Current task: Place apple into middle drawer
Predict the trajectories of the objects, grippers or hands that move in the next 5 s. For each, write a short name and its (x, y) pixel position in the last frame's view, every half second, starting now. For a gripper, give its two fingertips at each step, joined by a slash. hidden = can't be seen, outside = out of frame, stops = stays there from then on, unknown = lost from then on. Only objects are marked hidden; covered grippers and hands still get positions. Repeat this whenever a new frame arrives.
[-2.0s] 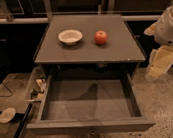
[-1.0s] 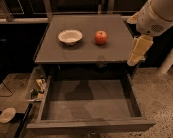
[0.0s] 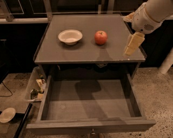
robot gripper with yellow fingers: (125, 57)/(123, 19) (117, 55)/(118, 20) (106, 52)/(109, 20) (102, 51)/(106, 22) (100, 51)/(104, 25) (98, 50)/(104, 25) (96, 50)/(103, 24) (95, 49)/(103, 25) (95, 47)/(101, 29) (94, 44)/(98, 31) (95, 44)/(98, 31)

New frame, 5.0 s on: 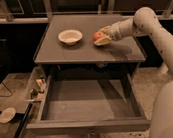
red apple: (99, 38) (100, 39) (101, 40) (105, 44) (113, 55) (119, 65) (119, 72) (112, 79) (108, 86) (104, 91) (104, 92)
robot gripper with yellow fingers: (95, 44)/(98, 31) (96, 45)/(99, 32) (97, 47)/(100, 33) (100, 50)/(103, 36) (108, 62)/(111, 45) (113, 72)/(116, 55) (114, 80)/(117, 62) (107, 86)/(110, 70) (103, 93)/(106, 77) (100, 98)/(103, 83) (99, 99)/(102, 84)

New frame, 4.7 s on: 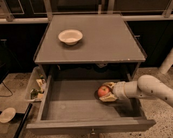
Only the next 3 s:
red apple: (104, 92) (104, 92) (104, 94) (104, 96) (105, 98) stops
robot gripper with yellow fingers: (99, 99)/(102, 84) (99, 98)/(102, 84) (100, 101)/(104, 83) (102, 106)/(106, 80) (104, 110)/(109, 78) (109, 108)/(112, 73) (114, 100)/(115, 63)

